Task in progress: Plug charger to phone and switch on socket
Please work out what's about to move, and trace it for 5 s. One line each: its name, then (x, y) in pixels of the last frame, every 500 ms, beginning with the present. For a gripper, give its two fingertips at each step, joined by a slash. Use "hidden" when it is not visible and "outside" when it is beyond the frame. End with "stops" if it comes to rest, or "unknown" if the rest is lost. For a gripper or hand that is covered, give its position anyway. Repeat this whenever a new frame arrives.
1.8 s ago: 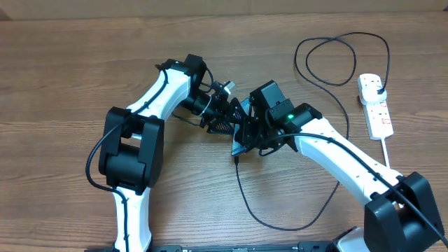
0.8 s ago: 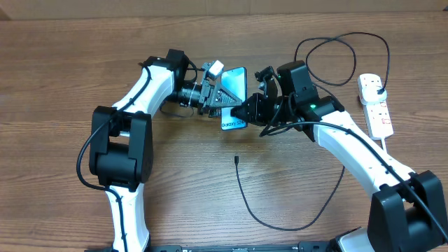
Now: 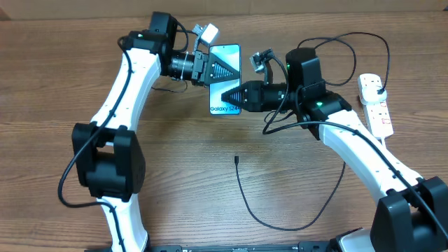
blue Galaxy smartphone: (225, 79) (227, 74) (221, 102) (217, 127) (216, 137) (213, 143) (212, 139) (211, 127) (209, 116) (205, 108) (197, 106)
robot's left gripper: (237, 76)/(239, 74) (238, 70)/(238, 70) (227, 81)/(227, 81) (221, 121)/(221, 121) (217, 131)/(219, 131) (213, 137)/(217, 137) (215, 137)/(215, 137) (215, 137)/(216, 137) (217, 109)/(217, 109) (219, 105)/(219, 105) (202, 102)/(203, 101)
robot's right gripper: (226, 97)/(226, 97) (230, 93)/(230, 94) (235, 96)/(249, 103) (270, 123)/(299, 134) (272, 122)/(302, 133) (273, 122)/(302, 133) (273, 122)/(302, 132) (273, 122)/(302, 133) (273, 122)/(303, 132) (270, 123)/(295, 132) (246, 163)/(259, 161)

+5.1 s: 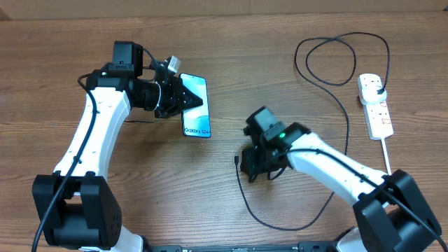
blue Galaxy smartphone: (195, 105) (193, 109) (193, 115) (194, 119) (199, 126) (200, 128) (201, 130) (200, 130) (202, 129) (202, 128) (188, 119)
robot's left gripper: (201, 102)/(201, 102) (199, 106)/(199, 106) (199, 112)/(199, 112) (198, 117)/(198, 117) (204, 124)/(204, 124) (208, 129)/(208, 128) (207, 129)/(207, 129) (205, 128)/(206, 128) (207, 128)/(208, 128) (207, 128)/(207, 128) (202, 117)/(202, 117)
robot's right gripper: (244, 169)/(256, 167) (249, 172)/(255, 171) (249, 172)/(255, 171) (249, 172)/(254, 170) (250, 171)/(254, 170) (250, 170)/(254, 169) (250, 170)/(254, 169) (250, 170)/(254, 169) (251, 170)/(252, 170) (252, 170)/(252, 170) (242, 162)/(245, 161)

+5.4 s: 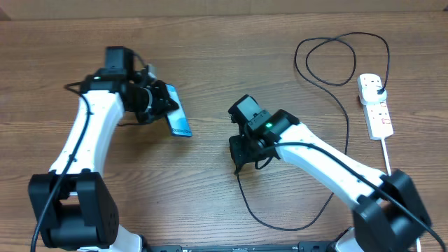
blue Galaxy smartphone: (175, 110) (168, 110) (168, 110) (168, 110) (168, 111) (168, 112) (168, 112) (169, 110) (163, 96) (161, 94) (160, 92)
black charger cable: (343, 111) (343, 111) (343, 111) (345, 109) (347, 107) (349, 105) (349, 105) (349, 105) (345, 104) (335, 106) (330, 106)
robot's left gripper: (179, 108)/(179, 107) (170, 107)/(170, 107) (170, 107)/(170, 107) (170, 108)/(170, 108) (170, 109)/(170, 109) (170, 109)/(170, 109) (170, 109)/(170, 109) (170, 109)/(170, 108) (174, 90)/(174, 89) (168, 86)/(168, 86) (167, 85)/(167, 84)
robot's right gripper: (235, 156)/(244, 154) (237, 167)/(248, 166) (237, 164)/(243, 163) (250, 153)/(250, 153) (249, 151)/(258, 150) (251, 150)/(258, 149) (253, 152)/(255, 151) (255, 152)/(255, 152) (229, 149)/(229, 149) (198, 155)/(198, 155) (190, 149)/(190, 149)

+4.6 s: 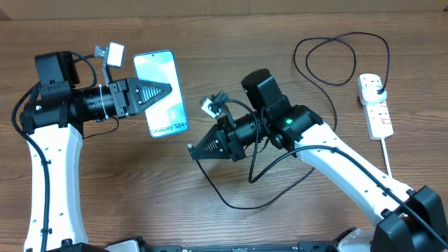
blue Galaxy smartphone: (160, 94) (160, 92) (164, 93) (168, 94) (171, 95) (171, 95) (172, 94) (171, 90) (170, 86) (171, 84) (175, 83)
robot's left gripper: (168, 87)/(168, 87) (168, 85)/(168, 84) (174, 86)/(174, 86) (177, 88)/(177, 87) (180, 88)/(180, 88) (179, 88)/(180, 88) (179, 87)/(180, 86) (179, 81)/(179, 81) (179, 80)/(179, 79) (177, 73)/(177, 73) (178, 73)/(178, 73)
robot's right gripper: (195, 155)/(195, 155) (190, 149)/(190, 149) (185, 147)/(185, 147) (185, 147)/(185, 147) (185, 147)/(185, 147) (185, 145)/(185, 145) (185, 145)/(185, 145) (188, 137)/(188, 137) (188, 137)/(188, 137) (190, 141)/(190, 141) (190, 142)/(190, 142)

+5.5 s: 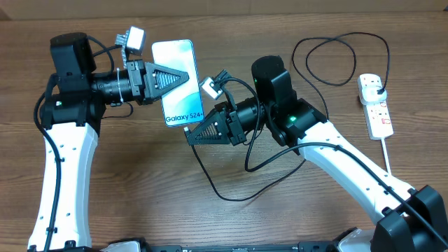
blue Galaxy smartphone: (178, 83) (178, 83) (178, 83) (177, 82) (177, 82) (177, 80) (176, 80) (174, 85) (172, 99) (154, 111) (137, 118)
black charger cable: (325, 104) (325, 104) (325, 104) (325, 104) (325, 104) (325, 104) (327, 104) (328, 104) (335, 103) stops
robot's left gripper: (187, 77)/(187, 76) (187, 77)/(187, 76) (187, 77)/(187, 77) (187, 76)/(187, 76) (187, 76)/(187, 76) (187, 75)/(187, 75) (186, 74)/(186, 74) (184, 79)/(184, 79) (178, 93)/(178, 93) (155, 108)/(155, 108) (135, 114)/(135, 113)
robot's right gripper: (190, 139)/(190, 139) (191, 137)/(191, 137) (190, 137)/(190, 137) (190, 136)/(190, 136) (190, 135)/(190, 135) (191, 132)/(191, 132) (194, 128)/(194, 128) (194, 129)/(194, 129) (211, 132)/(211, 132) (248, 141)/(258, 140) (213, 149)/(229, 143)

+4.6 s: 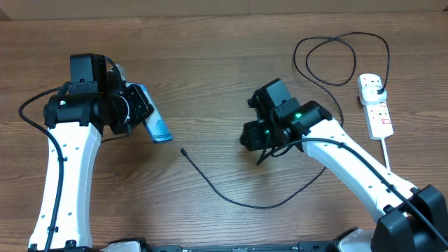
blue Galaxy smartphone: (149, 113) (134, 120) (119, 127) (111, 131) stops
black charger cable: (337, 105) (337, 105) (337, 105) (344, 102) (354, 98) stops
robot's left gripper: (150, 110)/(150, 109) (127, 115)/(128, 115) (107, 125)/(107, 124) (107, 125)/(107, 125) (107, 125)/(107, 125) (107, 125)/(107, 125) (107, 126)/(108, 125) (107, 126)/(108, 125) (107, 126)/(108, 125) (107, 126)/(108, 125) (111, 124)/(111, 124)
robot's right gripper: (240, 142)/(256, 138) (200, 144)/(216, 136) (182, 164)/(191, 156) (206, 156)/(206, 156) (264, 139)/(264, 139) (259, 136)/(273, 133) (261, 135)/(269, 133) (261, 137)/(269, 135) (262, 140)/(270, 139) (262, 140)/(268, 139) (261, 139)/(261, 139)

